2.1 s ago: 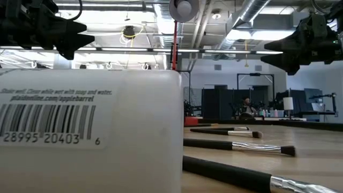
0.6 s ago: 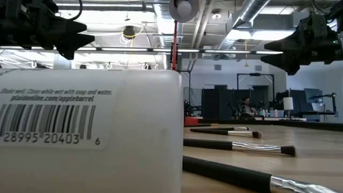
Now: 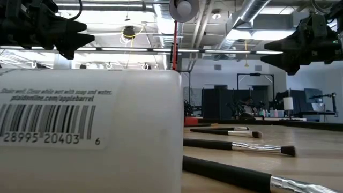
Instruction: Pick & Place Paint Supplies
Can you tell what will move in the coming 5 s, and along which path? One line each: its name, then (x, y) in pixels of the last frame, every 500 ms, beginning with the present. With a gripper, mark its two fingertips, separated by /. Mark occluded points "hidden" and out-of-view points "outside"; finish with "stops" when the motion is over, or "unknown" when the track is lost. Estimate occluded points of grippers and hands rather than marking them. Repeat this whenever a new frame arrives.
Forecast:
robot's left gripper: (95, 38)/(87, 29) (95, 38)/(87, 29) (95, 38)/(87, 29) (96, 23)/(90, 11) outside outside outside outside outside outside outside
robot's right gripper: (263, 48)/(260, 60) (263, 48)/(260, 60) (263, 48)/(260, 60) (263, 48)/(260, 60) (263, 48)/(260, 60) (263, 48)/(260, 60) (263, 48)/(260, 60) (266, 24)/(262, 39) outside/(271, 9) (211, 16)/(212, 34) (169, 53)/(178, 62)

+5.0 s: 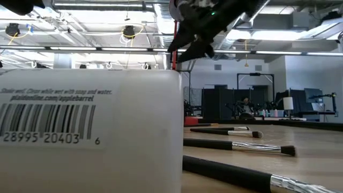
robot's right gripper: (169, 53)/(178, 62) (153, 89)/(163, 94) (140, 105)/(151, 107) (139, 115)/(149, 115) (142, 126)/(151, 124) (141, 126)/(150, 124) (143, 126)/(146, 126) (139, 73)/(142, 75) (176, 9)/(178, 15) outside outside

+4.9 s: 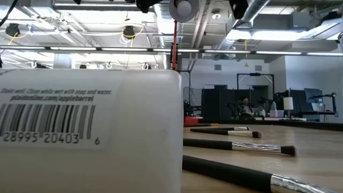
blue paint bottle with white cap: hidden (213, 1) (213, 1) (213, 1) (213, 1) (208, 3) (207, 10) stops
robot's left gripper: outside outside/(164, 1) (147, 9)/(153, 17) (142, 14)/(149, 23) (149, 13)/(154, 22) (164, 46)/(157, 59) (167, 51)/(161, 64) (166, 49)/(164, 63) (163, 7)/outside (160, 1)/outside (165, 17)/(166, 30)
robot's right gripper: outside outside outside outside/(210, 0) outside/(210, 2) (212, 5)/(210, 14) (216, 19)/(215, 27) stops

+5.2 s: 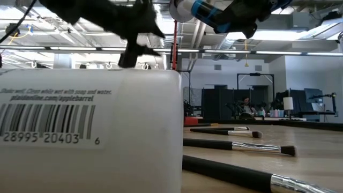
blue paint bottle with white cap: (207, 13) (207, 14) (207, 15) (204, 19) (203, 17) (197, 27) (188, 39) (188, 37) (188, 37) (188, 36) (187, 30)
robot's left gripper: (165, 38)/(162, 52) (159, 47)/(155, 61) (158, 43)/(156, 56) (159, 43)/(157, 56) (159, 43)/(157, 56) (157, 43)/(156, 57) (156, 44)/(156, 57) (156, 44)/(156, 57) (156, 44)/(156, 57) (155, 44)/(157, 57) (170, 59)/(172, 54)
robot's right gripper: (216, 22)/(215, 29) (215, 23)/(215, 30) (215, 23)/(215, 30) (213, 28)/(213, 34) (212, 26)/(211, 32) (200, 33)/(200, 38) (193, 47)/(195, 51) (193, 46)/(195, 50) (193, 46)/(195, 50) (193, 46)/(195, 50) (193, 41)/(194, 45)

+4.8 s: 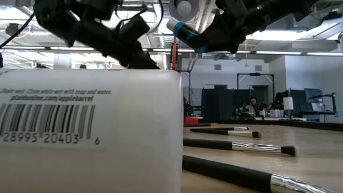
blue paint bottle with white cap: (188, 35) (187, 21) (187, 7) (186, 5) (186, 6) (186, 8) (186, 9) (185, 18) (184, 24) (183, 28) (183, 32)
robot's left gripper: (157, 65)/(162, 71) (165, 34)/(161, 25) (172, 11)/outside (181, 9)/outside (193, 13)/(190, 1) (193, 12)/outside (192, 9)/(191, 5) (193, 21)/(193, 18) (191, 29)/(191, 25) (191, 35)/(190, 31) (190, 37)/(189, 33)
robot's right gripper: (193, 45)/(195, 49) (190, 28)/(191, 34) (185, 10)/(187, 17) (185, 11)/(186, 18) (185, 13)/(187, 20) (186, 18)/(188, 25) (186, 18)/(187, 25) (195, 25)/(198, 38) outside/(206, 19) (188, 6)/(193, 23) (177, 5)/(183, 23)

